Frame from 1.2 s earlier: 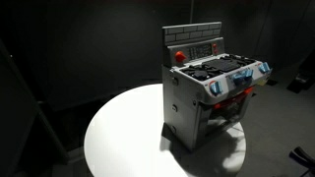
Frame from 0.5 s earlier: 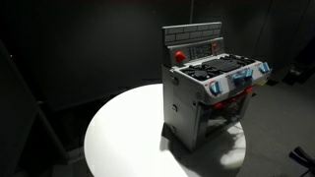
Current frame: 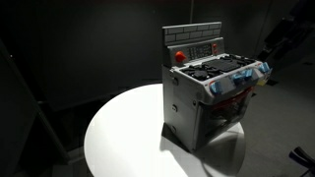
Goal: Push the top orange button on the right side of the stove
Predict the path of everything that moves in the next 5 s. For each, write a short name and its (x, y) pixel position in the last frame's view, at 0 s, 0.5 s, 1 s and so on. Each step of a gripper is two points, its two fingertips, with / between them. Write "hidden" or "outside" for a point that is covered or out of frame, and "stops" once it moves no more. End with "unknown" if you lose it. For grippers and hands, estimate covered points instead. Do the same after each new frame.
black robot gripper: (260, 59)/(276, 59) (241, 51)/(259, 49) (233, 48)/(250, 45) (224, 45)/(242, 42) (220, 46)/(237, 43) (217, 47)/(235, 44) (216, 47)/(234, 44) (217, 46)/(235, 44) (222, 44)/(241, 42) (239, 45)/(259, 43) (262, 52)/(283, 48)

